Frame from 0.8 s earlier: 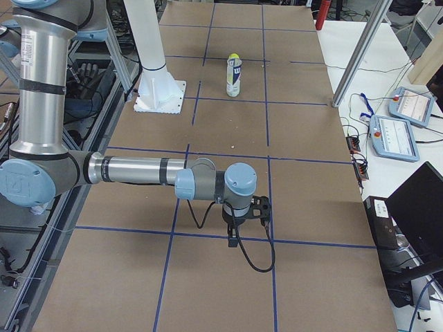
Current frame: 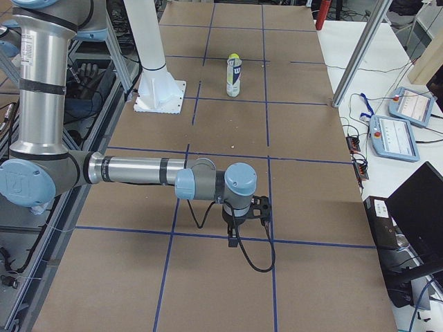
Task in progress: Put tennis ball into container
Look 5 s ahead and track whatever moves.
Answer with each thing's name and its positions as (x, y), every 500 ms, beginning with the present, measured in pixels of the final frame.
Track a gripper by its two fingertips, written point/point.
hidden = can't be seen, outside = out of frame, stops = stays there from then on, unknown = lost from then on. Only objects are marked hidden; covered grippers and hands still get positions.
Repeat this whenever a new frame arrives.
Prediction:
yellow tennis ball: (234, 59) (234, 59) (234, 59) (234, 59) (234, 59) (234, 59) (234, 59) (235, 56) (235, 52) (237, 47) (238, 40)
right gripper: outside outside outside (250, 22)/(250, 18) (243, 36)/(243, 32) (237, 50)/(236, 45) (234, 60)/(234, 55) (235, 59)/(234, 54) (236, 56)/(235, 51) (237, 51)/(237, 46) (239, 45)/(238, 40)

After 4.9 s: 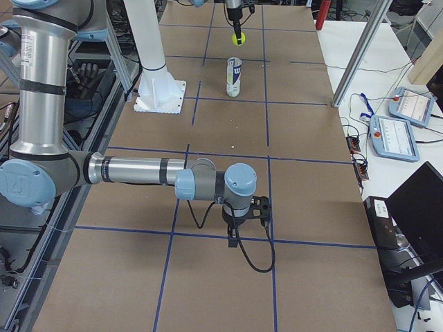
yellow tennis ball: (238, 39) (237, 45) (235, 52) (235, 58) (234, 63) (234, 68) stops
right gripper: (239, 44)/(238, 39) (238, 51)/(236, 45) (237, 57)/(235, 52) (242, 52)/(240, 47) (247, 47)/(246, 41) (253, 39)/(252, 33) (262, 21)/(261, 17) outside outside outside outside

